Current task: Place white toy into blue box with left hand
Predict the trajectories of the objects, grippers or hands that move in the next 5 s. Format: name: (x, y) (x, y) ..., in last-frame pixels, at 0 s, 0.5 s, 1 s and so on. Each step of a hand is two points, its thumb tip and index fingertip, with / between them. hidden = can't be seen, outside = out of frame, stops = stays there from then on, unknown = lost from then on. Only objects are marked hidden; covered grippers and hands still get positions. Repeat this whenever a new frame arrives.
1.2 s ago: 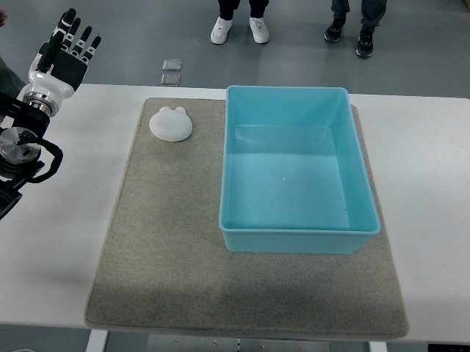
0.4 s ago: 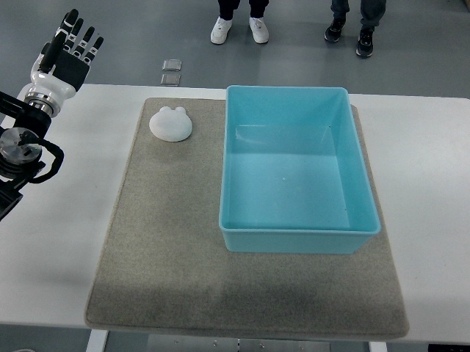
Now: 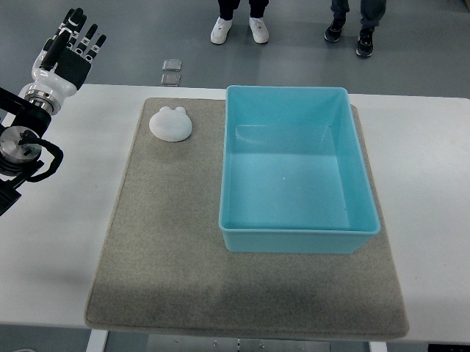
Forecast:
white plush toy: (171, 125) (171, 125) (171, 125) (171, 125) (171, 125) (171, 125) (171, 125) (171, 126) (171, 118) (199, 93) (255, 97)
left robot hand: (80, 10)/(72, 10) (98, 14)/(87, 5) (135, 42)/(117, 8) (172, 102)/(171, 47) (179, 130)/(188, 73) (164, 138)/(180, 86) (162, 139)/(178, 97) (165, 139)/(179, 109) (169, 127)/(178, 105) (196, 100)/(205, 76) (245, 108)/(264, 74)

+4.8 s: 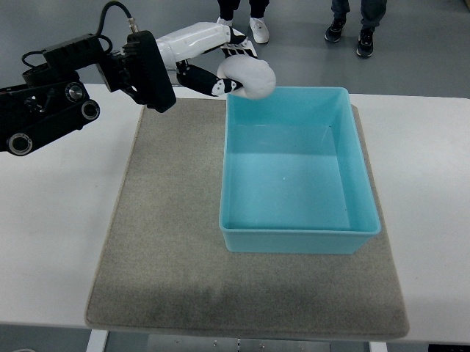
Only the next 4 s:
white plush toy: (247, 76) (269, 131) (292, 186) stops
left robot hand: (242, 85)/(254, 56) (251, 145)/(281, 104) (261, 204)/(309, 153) (229, 121)/(246, 84) (196, 37)/(183, 13) (139, 40)/(128, 30) (110, 50)/(102, 53) (100, 48)/(92, 55) (96, 46)/(88, 54)

